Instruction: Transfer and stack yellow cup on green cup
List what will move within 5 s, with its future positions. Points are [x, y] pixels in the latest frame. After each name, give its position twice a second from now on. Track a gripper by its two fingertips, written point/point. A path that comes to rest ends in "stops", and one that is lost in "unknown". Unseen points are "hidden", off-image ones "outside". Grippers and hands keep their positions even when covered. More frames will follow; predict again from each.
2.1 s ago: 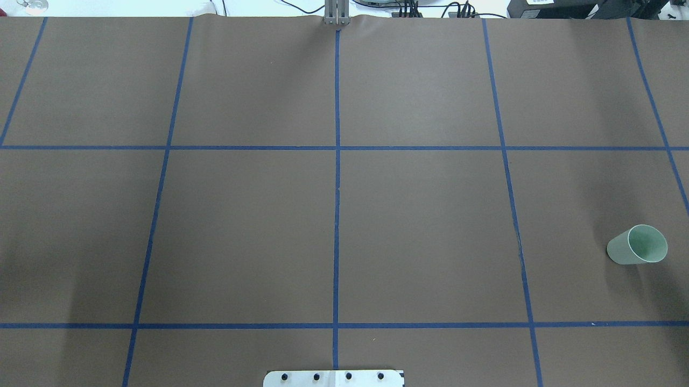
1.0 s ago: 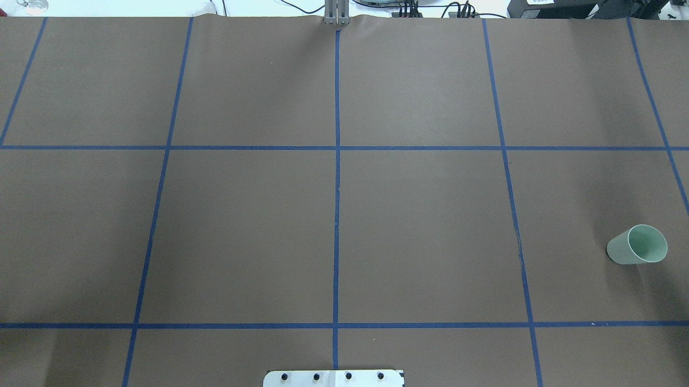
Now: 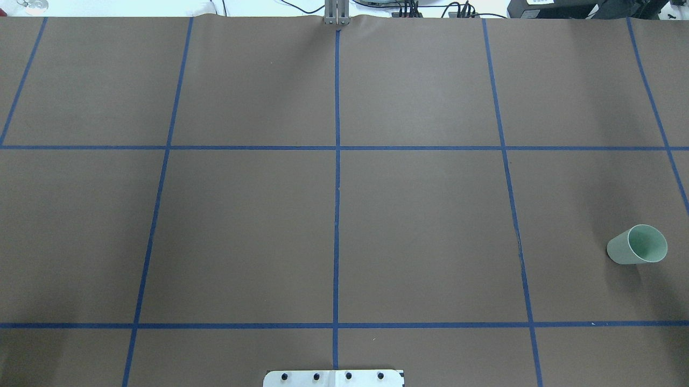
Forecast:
yellow cup: hidden hidden hidden hidden hidden hidden hidden hidden hidden [189, 95] [249, 107]
robot's left gripper: outside outside outside outside outside outside outside outside [28, 92]/[62, 90] [178, 99]/[206, 104] [270, 116]/[294, 126]
robot's right gripper: outside outside outside outside outside outside outside outside [688, 159]/outside [641, 140]/[680, 130] [546, 120]/[584, 111]

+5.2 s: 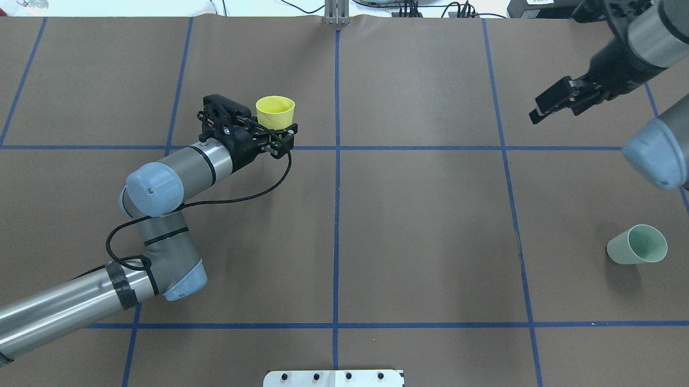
yellow cup: [276, 113] [320, 140] [338, 161] [351, 159] [355, 162] [361, 170] [372, 182] [373, 183] [371, 181] [375, 181] [379, 181]
robot's left gripper: [293, 123]/[314, 137] [325, 138]/[346, 156] [339, 158]/[361, 176] [350, 152]/[372, 174] [352, 153]/[373, 175] [362, 165]/[383, 189] [376, 176]/[395, 203] [371, 174]/[389, 201] [374, 172]/[392, 200] [377, 172]/[395, 200] [381, 171]/[399, 199]
robot's right gripper: [495, 121]/[536, 117] [414, 135]/[459, 141] [392, 138]/[436, 146] [377, 148]/[421, 155] [367, 158]/[411, 165] [369, 160]/[410, 166] [368, 160]/[410, 167] [377, 154]/[420, 163] [383, 167]/[424, 174] [379, 178]/[416, 185] [381, 185]/[407, 190]

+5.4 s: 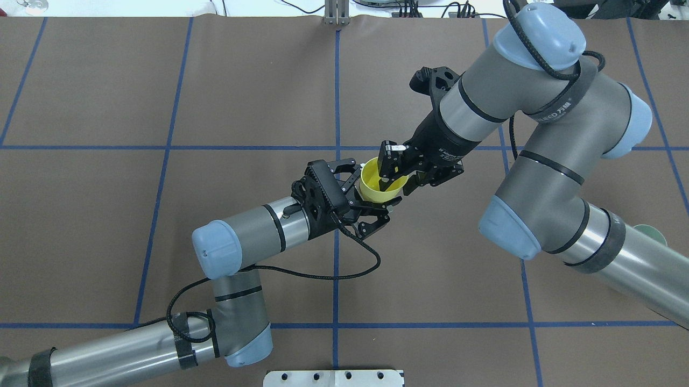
yellow cup: [382, 181] [381, 180] [380, 181] [379, 184] [397, 177] [435, 148] [542, 168] [655, 192] [669, 205] [664, 227] [665, 237]
robot's left gripper: [383, 169]/[401, 198] [383, 168]/[401, 197] [380, 171]/[397, 200] [381, 173]/[399, 203] [382, 180]/[406, 221] [375, 167]/[402, 207] [329, 125]/[365, 155] [265, 88]/[302, 107] [224, 84]/[260, 97] stops
robot's right gripper: [380, 187]/[406, 191] [386, 188]/[401, 190] [388, 185]/[403, 187] [394, 186]/[398, 186] [412, 173]/[415, 173] [474, 137]/[475, 138] [605, 153]/[606, 154] [688, 193]/outside outside [688, 225]/outside [688, 236]/outside

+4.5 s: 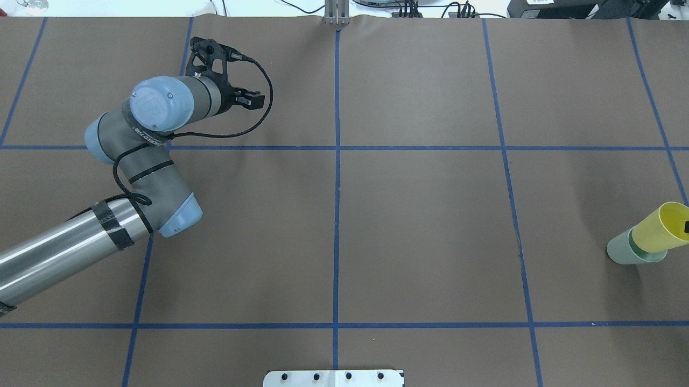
yellow cup: [664, 228] [665, 237] [666, 239] [657, 242] [648, 245] stops
robot's left gripper: [221, 85]/[257, 96] [223, 84]/[259, 94] [224, 83]/[260, 93] [225, 81]/[261, 91] [225, 81]/[262, 90] [186, 84]/[224, 92] [81, 82]/[122, 91] outside/[5, 71] outside outside outside
robot's right gripper: [688, 225]/outside [688, 236]/outside outside outside [684, 231]/outside [665, 218]/outside [644, 184]/[686, 193] [655, 149]/outside outside outside outside

